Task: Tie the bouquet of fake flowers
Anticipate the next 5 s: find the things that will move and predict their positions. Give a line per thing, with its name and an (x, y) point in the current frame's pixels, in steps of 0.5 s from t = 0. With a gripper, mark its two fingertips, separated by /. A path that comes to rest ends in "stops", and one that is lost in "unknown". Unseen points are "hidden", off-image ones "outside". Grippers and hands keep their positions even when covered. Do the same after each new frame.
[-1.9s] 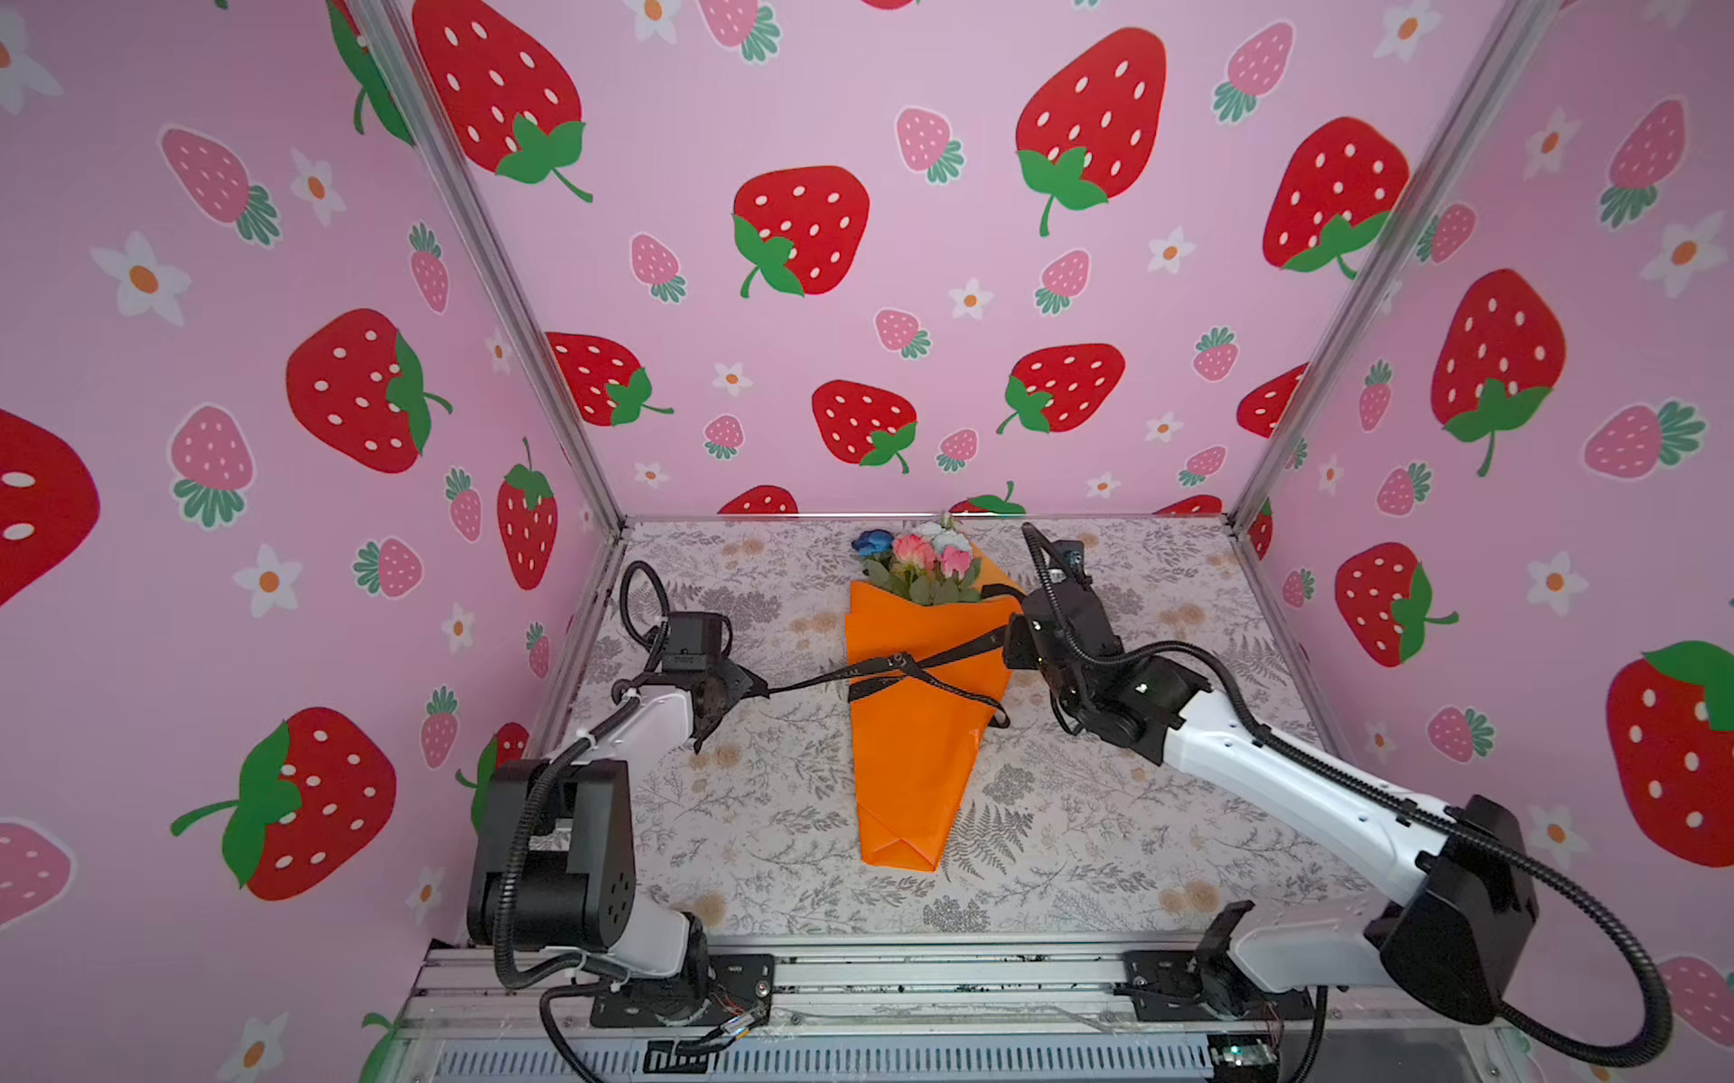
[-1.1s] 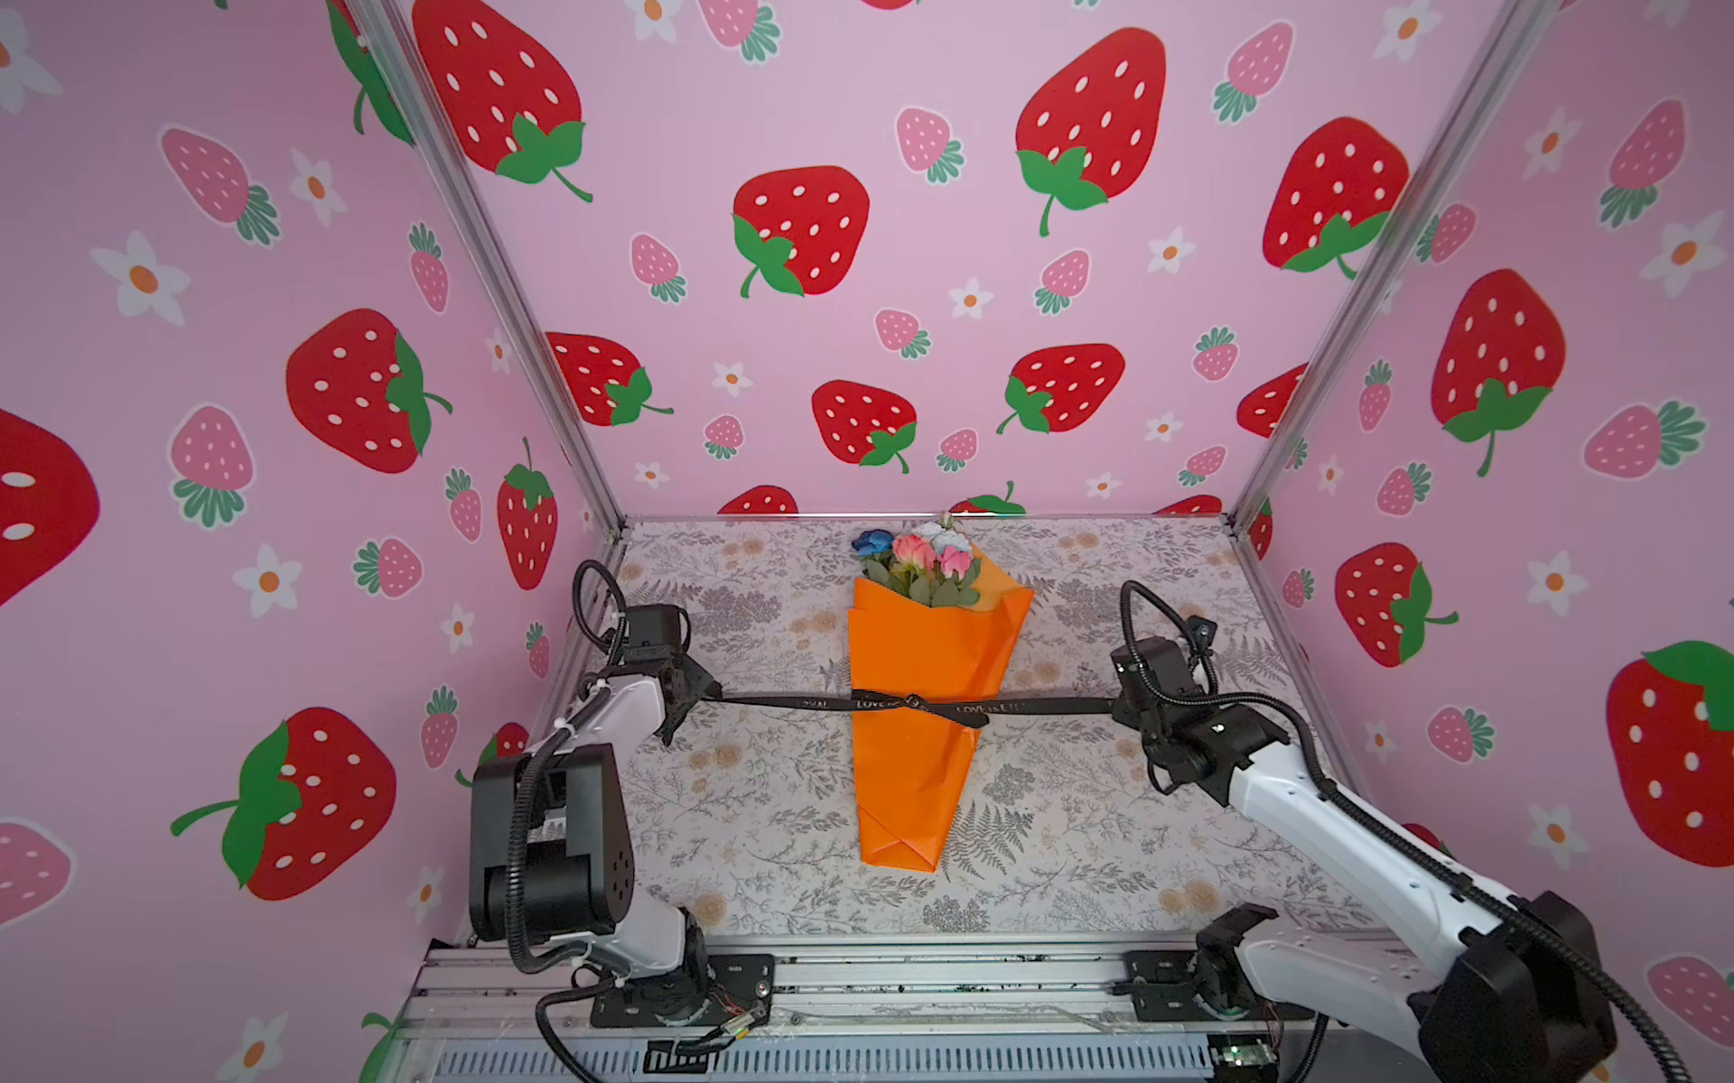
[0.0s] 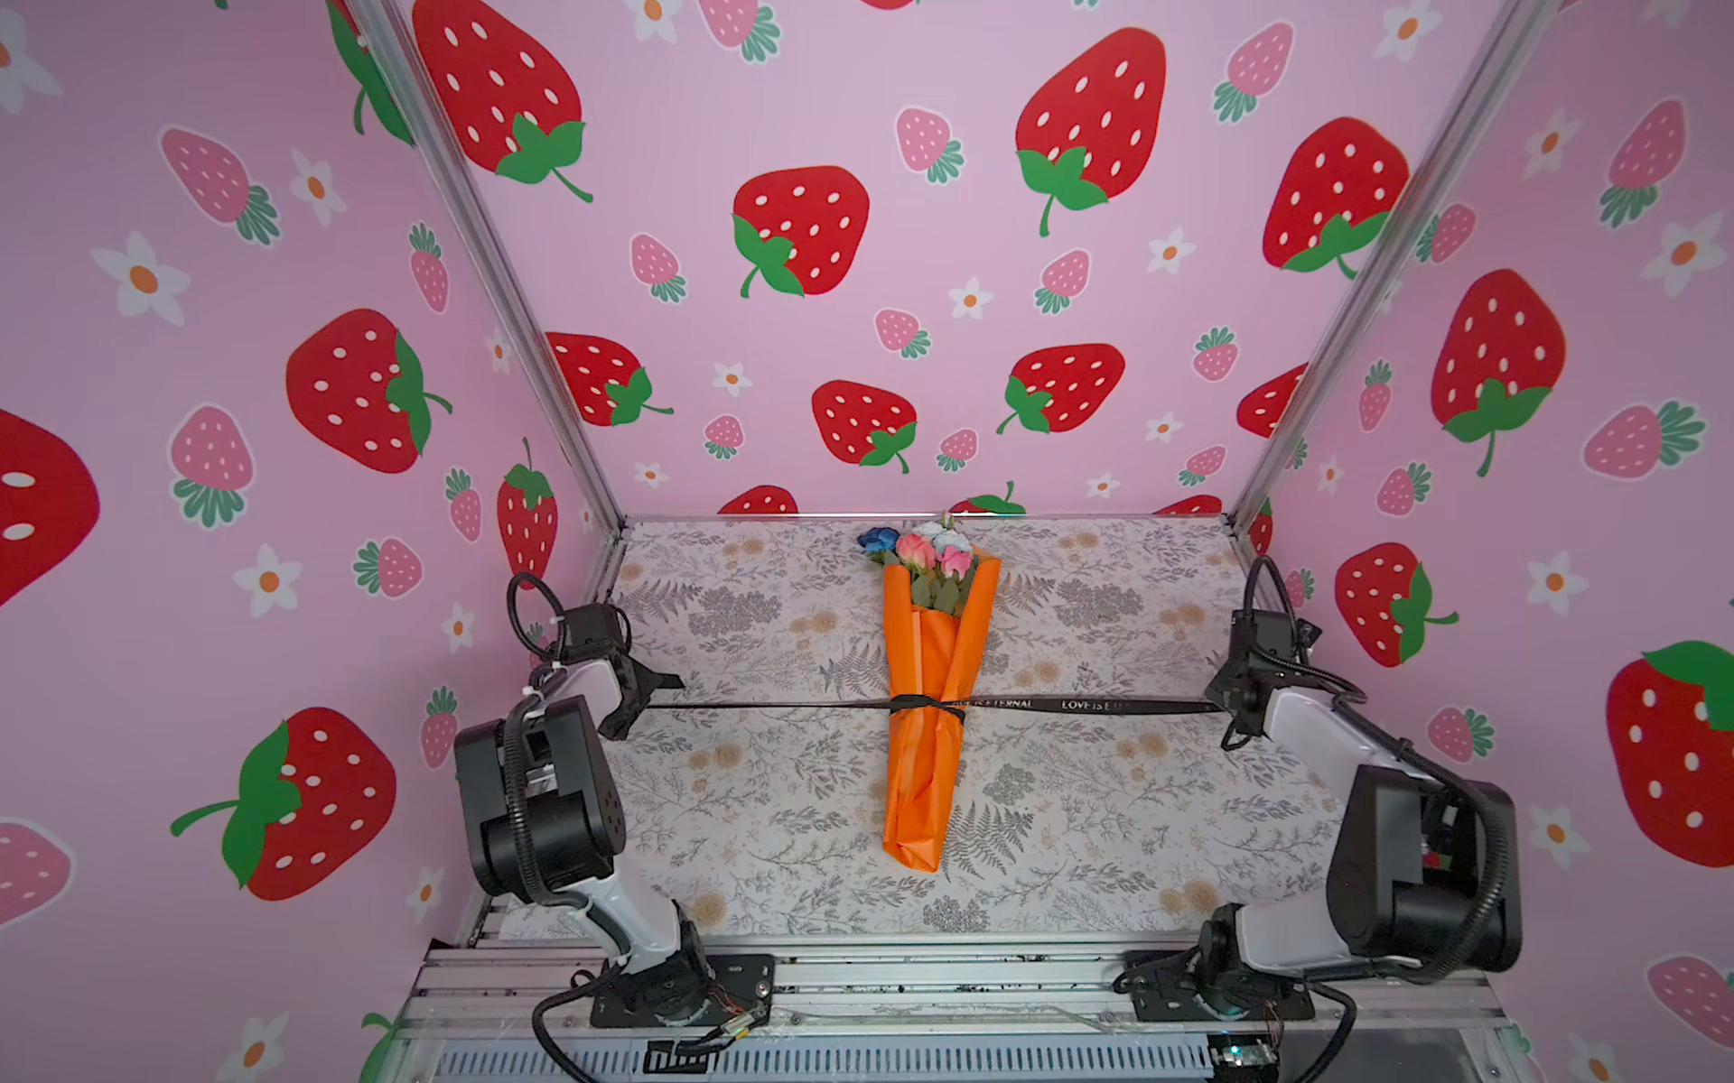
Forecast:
robot's left gripper: (626, 706)/(626, 706) (600, 750)/(600, 750) (608, 731)/(608, 731) (646, 728)/(677, 670) (809, 776)/(850, 731) (843, 768)/(883, 726) (852, 754)/(882, 723) (855, 749)/(862, 743) (852, 746)/(852, 746) (849, 724)/(849, 724) (884, 689)/(884, 689)
robot's right gripper: (1256, 699)/(1256, 699) (1294, 697)/(1294, 697) (1286, 695)/(1287, 695) (1180, 670)/(1212, 691) (1046, 718)/(1083, 737) (1011, 708)/(1052, 720) (998, 713)/(1040, 738) (1020, 718)/(1025, 721) (1041, 718)/(1041, 718) (1023, 709)/(1042, 717) (983, 676)/(1009, 675)

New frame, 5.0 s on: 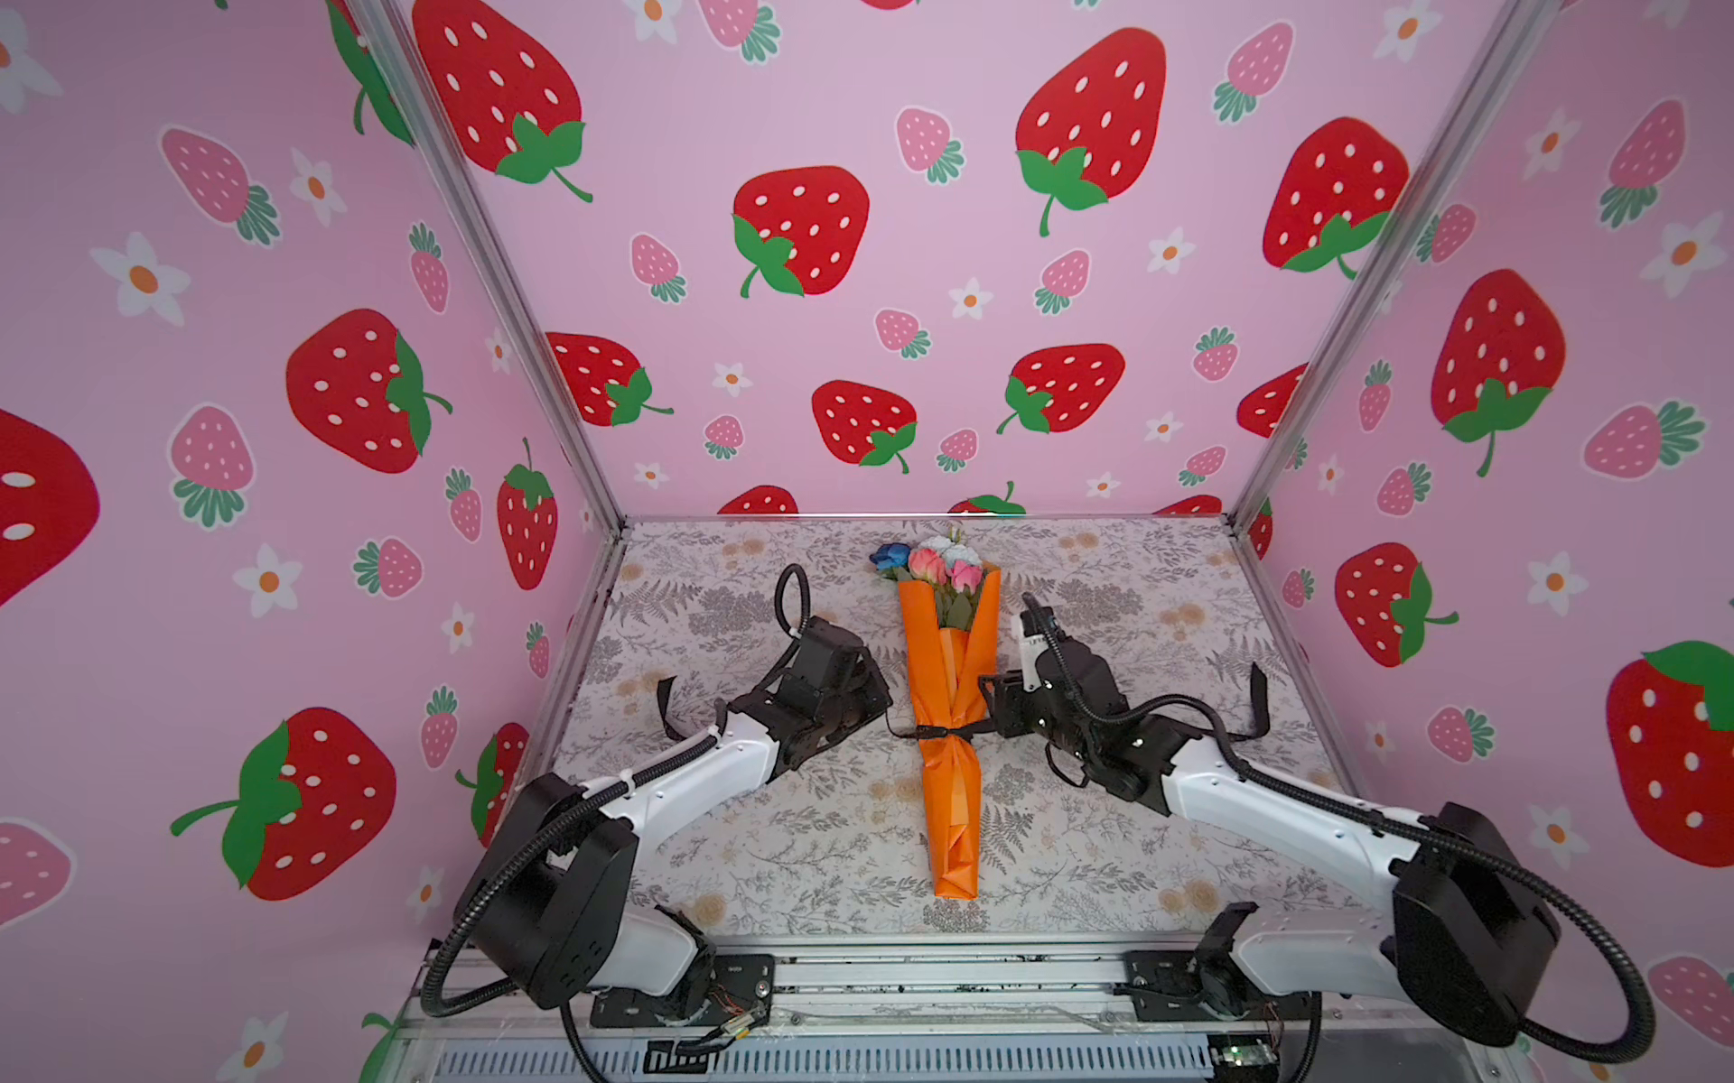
robot's left gripper: (885, 689)/(885, 689) (899, 691)/(899, 691) (903, 692)/(903, 692) (857, 691)/(879, 686) (873, 713)/(900, 728) (883, 704)/(907, 718) (903, 689)/(914, 694) (918, 675)/(918, 675) (920, 687)/(920, 687) stops
robot's right gripper: (977, 680)/(1003, 678) (896, 729)/(921, 716) (905, 712)/(906, 712) (932, 692)/(932, 692) (931, 691)/(931, 691) (929, 692)/(929, 692) (928, 693)/(928, 693) (948, 692)/(973, 690) (1178, 683)/(1222, 716) (1231, 723)/(1270, 763) (1220, 726)/(1248, 755)

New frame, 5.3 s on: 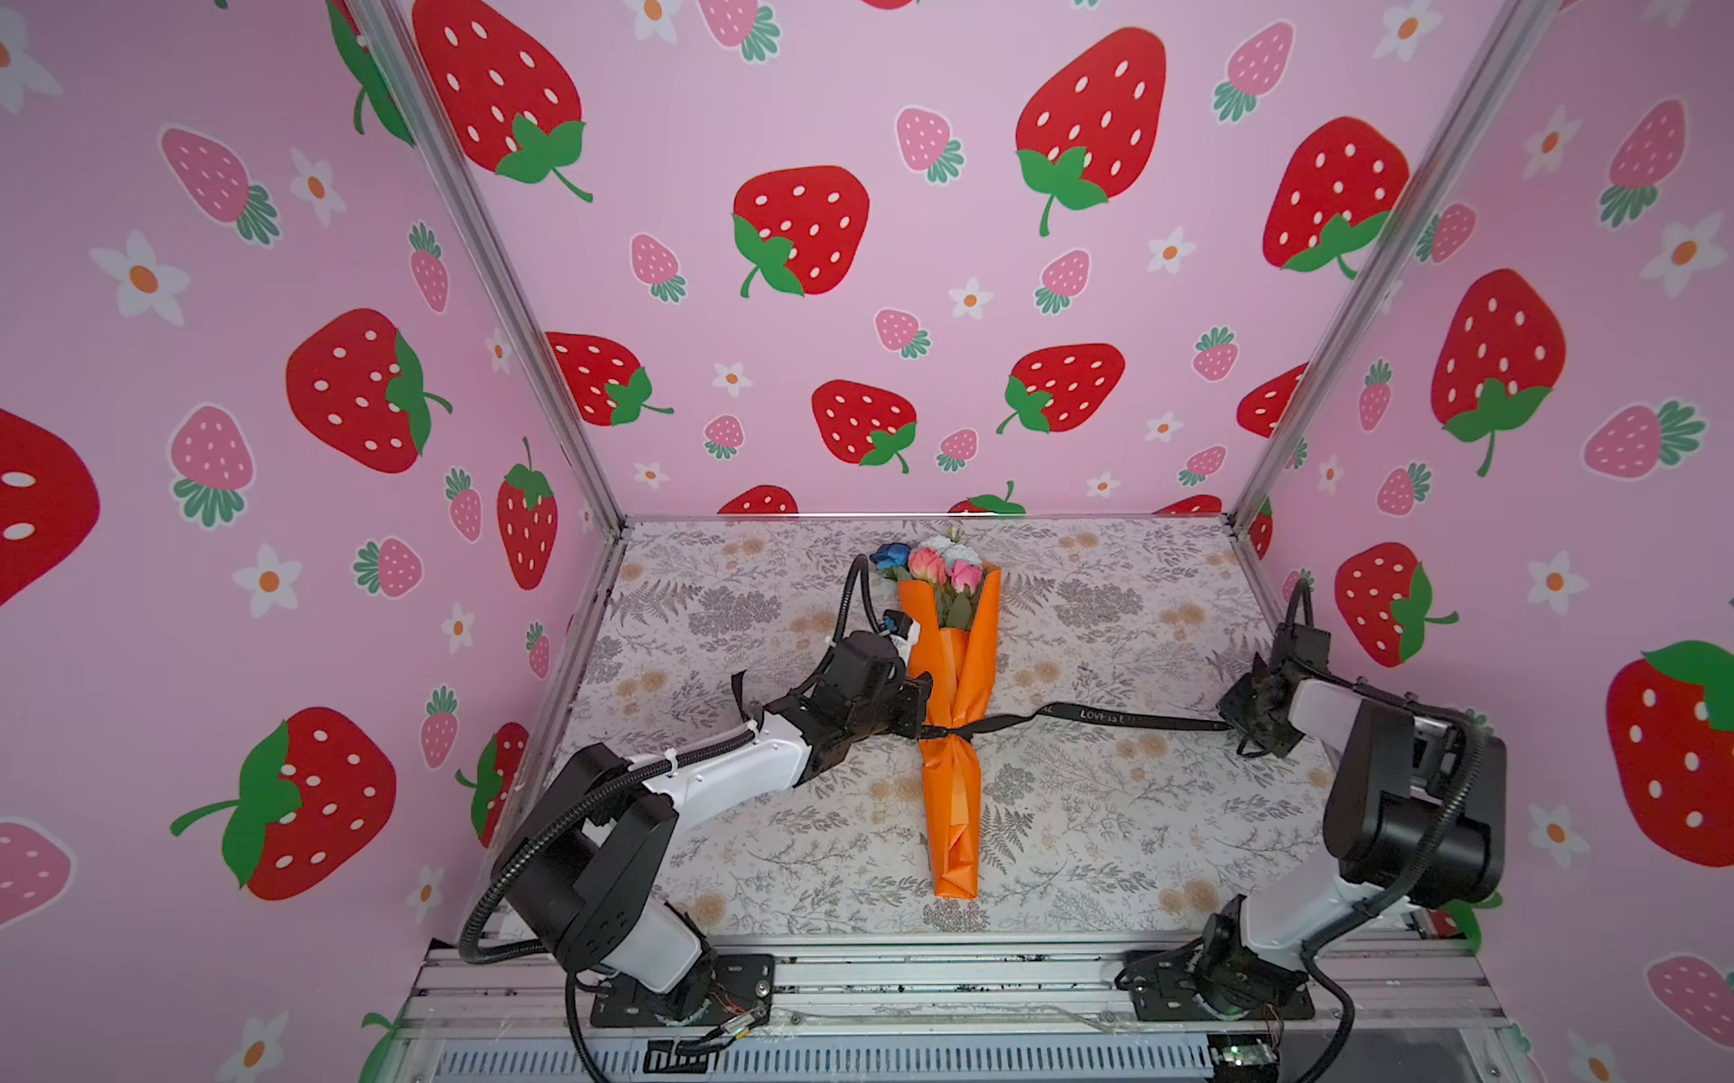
black ribbon: (989, 723) (989, 723) (982, 723) (943, 697) (862, 663) (854, 701) (851, 745) (837, 772) stops
robot's left gripper: (925, 689)/(925, 689) (926, 692)/(926, 692) (929, 692)/(929, 692) (926, 704)/(926, 704) (945, 733)/(945, 733) (954, 759)/(954, 759) (954, 757)/(954, 757) (934, 718)/(934, 718) (916, 699)/(916, 699) stops
robot's right gripper: (1229, 713)/(1246, 729) (1222, 687)/(1222, 687) (1145, 586)/(1145, 586) (957, 461)/(957, 461) (787, 545)/(787, 545) (691, 719)/(691, 719) (744, 700)/(777, 671) (1013, 605)/(1055, 602) (877, 825)/(900, 799) (774, 882)/(792, 839) (734, 860)/(750, 817)

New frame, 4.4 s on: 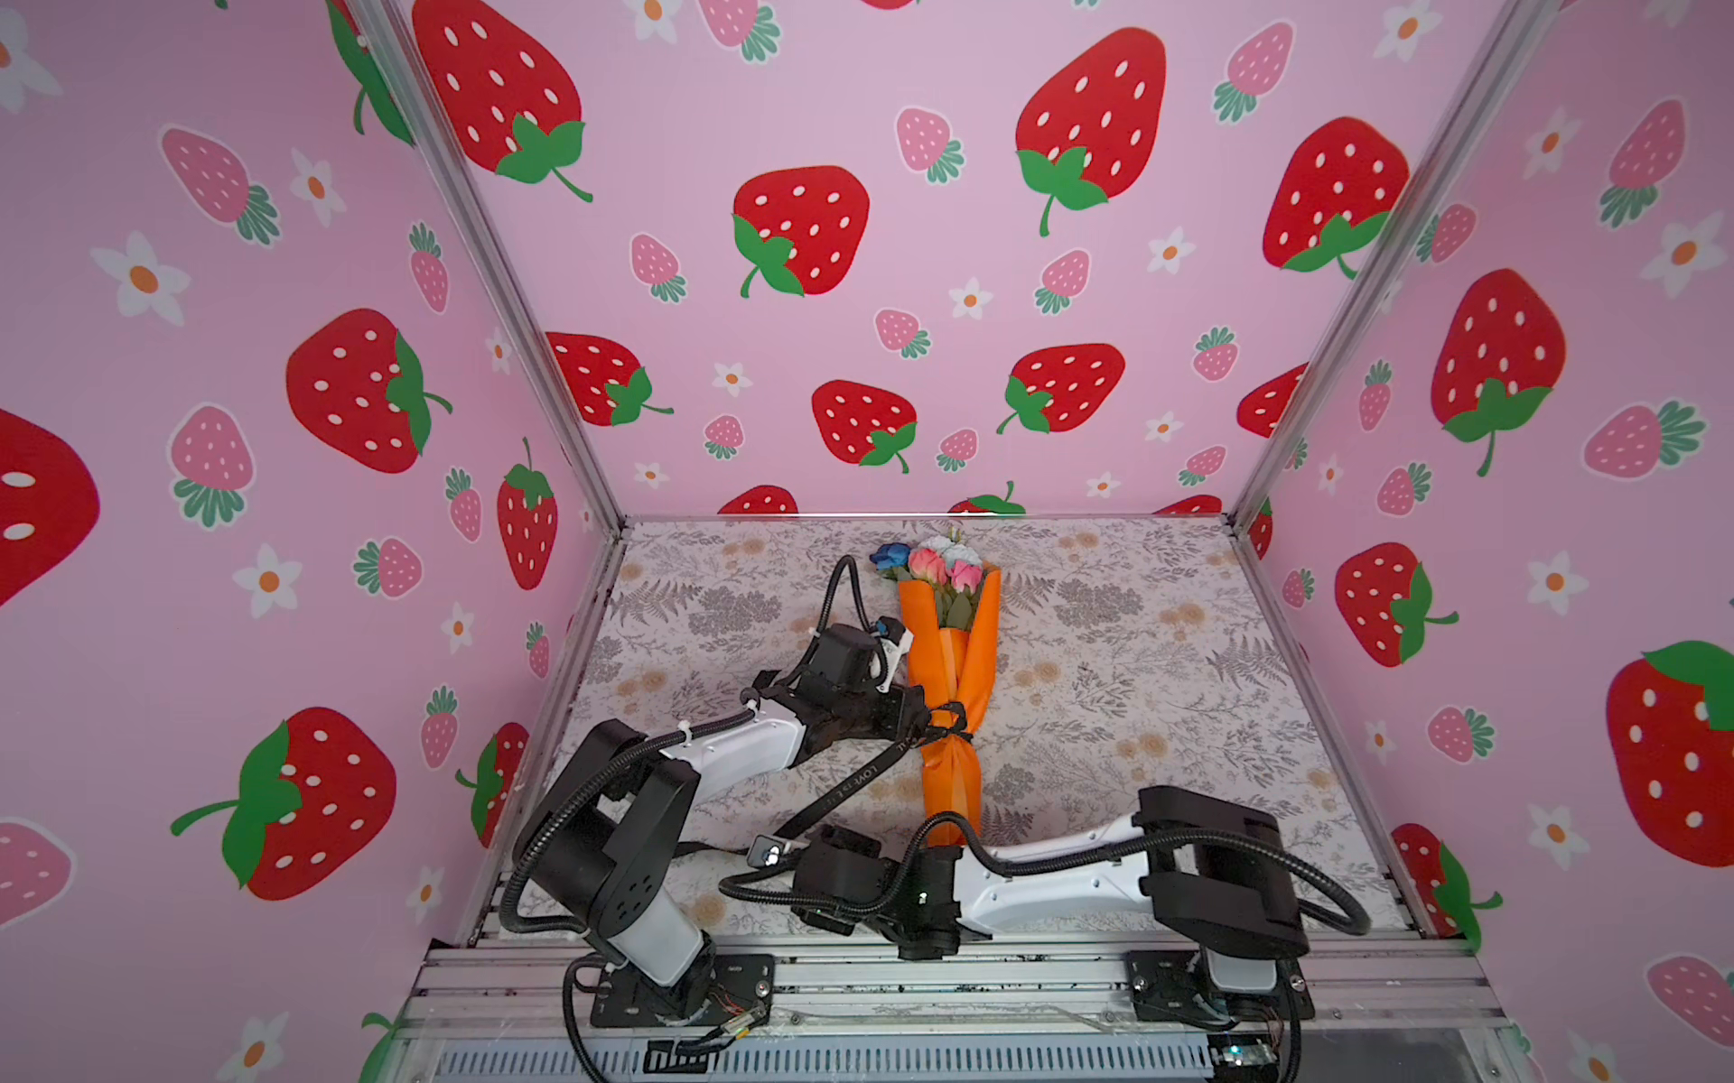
black ribbon: (851, 769) (851, 769) (851, 769) (891, 752) (932, 737) (938, 747) (946, 752) stops
robot's left gripper: (917, 703)/(917, 703) (917, 706)/(917, 706) (916, 705)/(916, 705) (912, 692)/(912, 692) (903, 712)/(903, 712) (898, 753)/(898, 753) (866, 758)/(894, 766) (857, 716)/(906, 735) (910, 709)/(942, 730) (921, 712)/(945, 726) (924, 699)/(944, 708)
robot's right gripper: (791, 881)/(808, 841) (740, 865)/(758, 819) (743, 847)/(743, 847) (831, 796)/(831, 796) (989, 691)/(989, 691) (1086, 709)/(1086, 709) (1110, 715)/(1110, 715) (1094, 714)/(1094, 714) (1088, 721)/(1088, 721) (1082, 741)/(1082, 741) (1068, 745)/(1080, 749)

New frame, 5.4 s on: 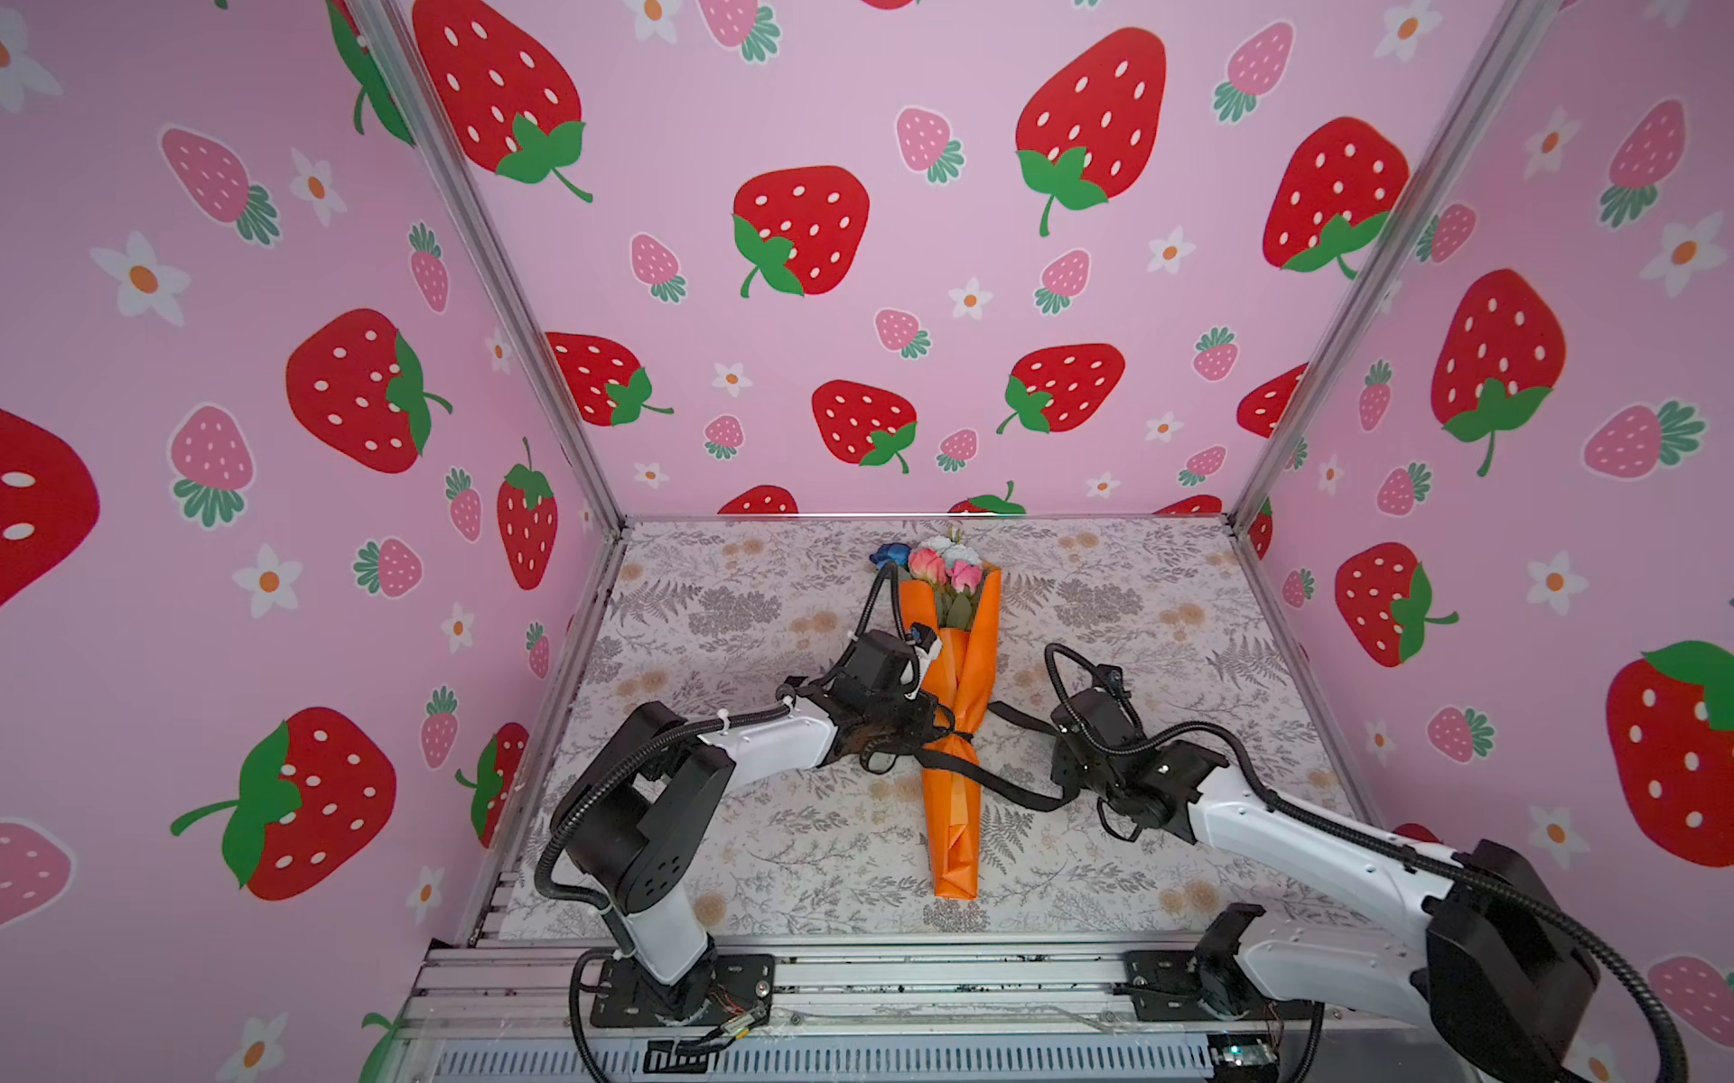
black ribbon: (956, 755) (951, 751) (937, 745) (928, 740) stops
robot's right gripper: (1063, 745)/(1080, 749) (994, 786)/(1019, 782) (987, 780)/(997, 777) (983, 746)/(983, 746) (979, 746)/(979, 746) (954, 738)/(954, 738) (940, 729)/(940, 729) stops

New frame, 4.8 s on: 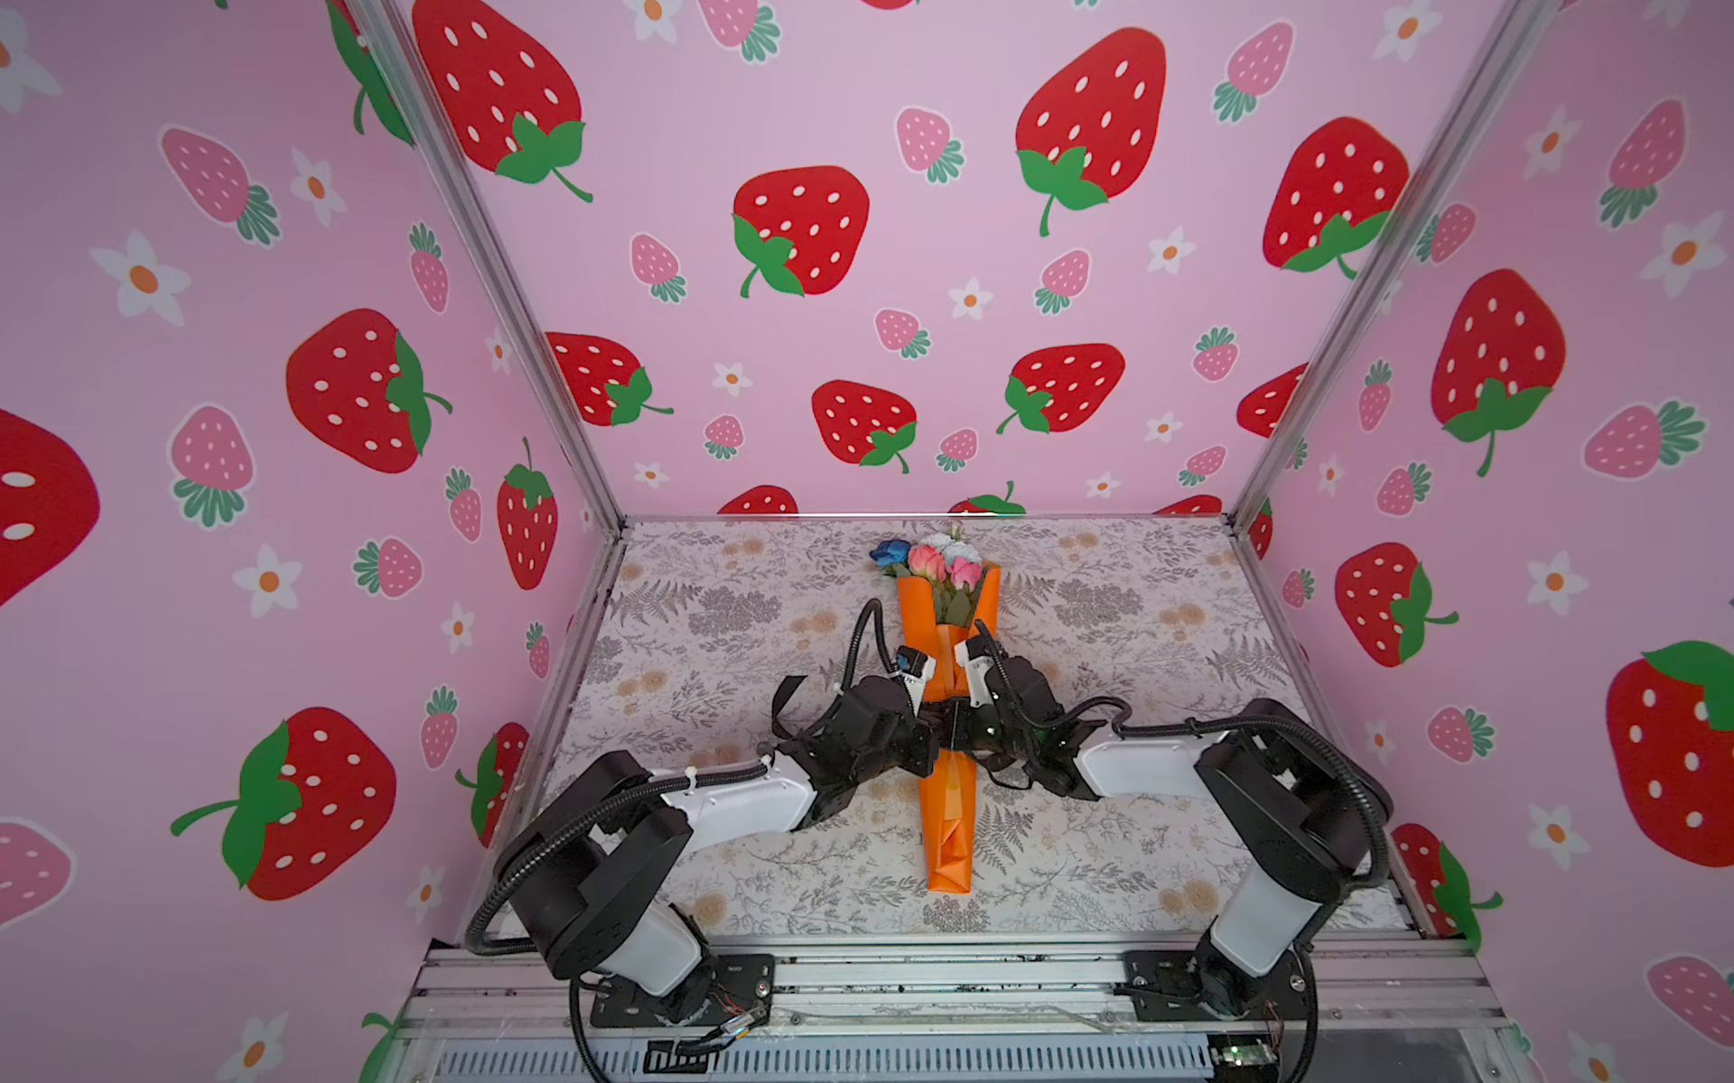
robot's left gripper: (942, 720)/(942, 720) (940, 737)/(940, 737) (944, 735)/(944, 735) (947, 744)/(947, 744) (949, 747)/(949, 747) (902, 705)/(932, 711) (916, 704)/(943, 709) (927, 722)/(930, 723) (937, 688)/(937, 688) stops
robot's right gripper: (925, 711)/(925, 711) (937, 721)/(942, 722) (955, 720)/(964, 722) (944, 723)/(956, 726) (945, 731)/(945, 731) (947, 729)/(947, 729) (947, 729)/(947, 729) (947, 730)/(947, 730) (948, 731)/(948, 731) (961, 711)/(970, 713) (952, 688)/(970, 687)

